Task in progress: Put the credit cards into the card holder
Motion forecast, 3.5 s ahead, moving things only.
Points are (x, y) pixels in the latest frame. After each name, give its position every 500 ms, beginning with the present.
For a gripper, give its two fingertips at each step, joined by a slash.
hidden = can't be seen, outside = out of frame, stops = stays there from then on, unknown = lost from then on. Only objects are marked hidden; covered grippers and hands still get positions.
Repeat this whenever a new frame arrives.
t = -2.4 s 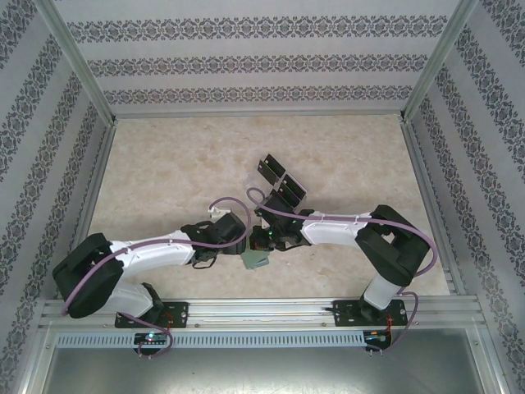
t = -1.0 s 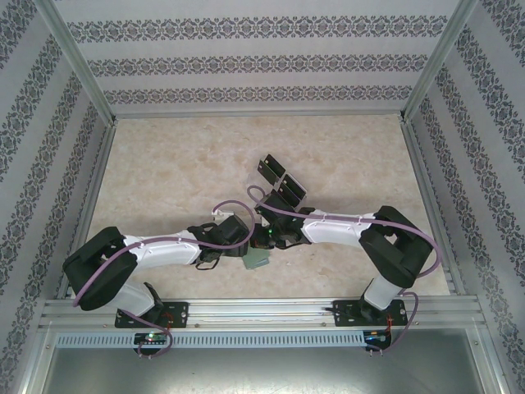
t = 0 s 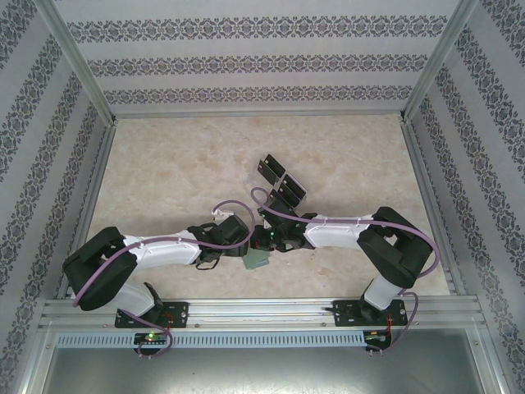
robot's left gripper: (217, 240)/(241, 243) (217, 240)/(241, 243) (212, 231)/(240, 233) (182, 195)/(214, 192) (143, 190)/(175, 186) (147, 201)/(177, 200) (154, 189)/(183, 189) (152, 184)/(180, 184)
robot's right gripper: (253, 245)/(253, 245) (253, 245)/(254, 245) (252, 234)/(265, 235) (285, 181)/(312, 186) (365, 157)/(394, 171) (355, 185)/(384, 192) (345, 186)/(373, 189) (345, 179)/(373, 182)

